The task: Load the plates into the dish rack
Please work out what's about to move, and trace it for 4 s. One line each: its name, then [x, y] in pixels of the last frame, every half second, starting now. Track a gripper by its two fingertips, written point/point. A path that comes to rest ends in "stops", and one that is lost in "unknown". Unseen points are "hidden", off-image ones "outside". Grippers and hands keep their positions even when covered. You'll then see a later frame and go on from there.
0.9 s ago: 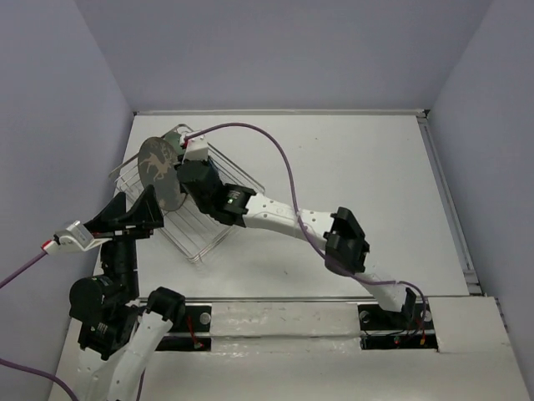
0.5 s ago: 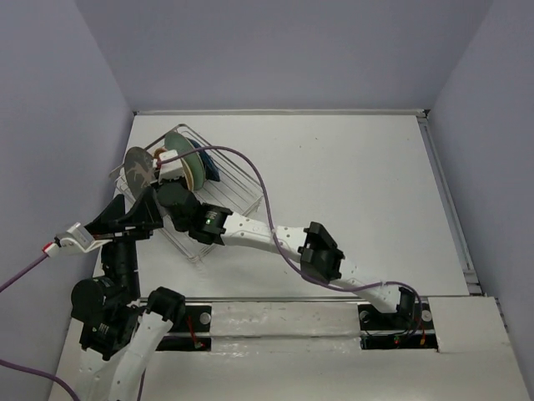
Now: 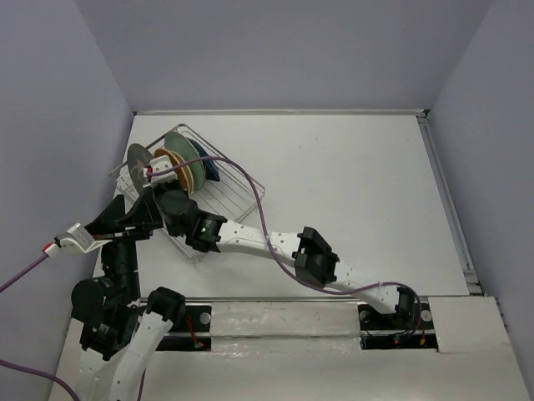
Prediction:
grey plate with deer pattern: [144, 177] [149, 172] [156, 169] [158, 168] [156, 166] [155, 171] [155, 177] stops
left gripper: [121, 195]/[150, 186] [121, 195]/[150, 186] [121, 195]/[150, 186] [121, 195]/[150, 186] [121, 195]/[150, 186] [121, 195]/[150, 186] [121, 195]/[150, 186] [124, 193]/[153, 186] [148, 187]/[178, 185]
right gripper: [145, 182]/[154, 178] [148, 177]/[157, 173] [155, 174]/[164, 169] [157, 175]/[166, 170] [156, 174]/[165, 169] [155, 176]/[164, 171] [159, 175]/[172, 166] [203, 185]/[212, 167] [316, 221]/[318, 195]

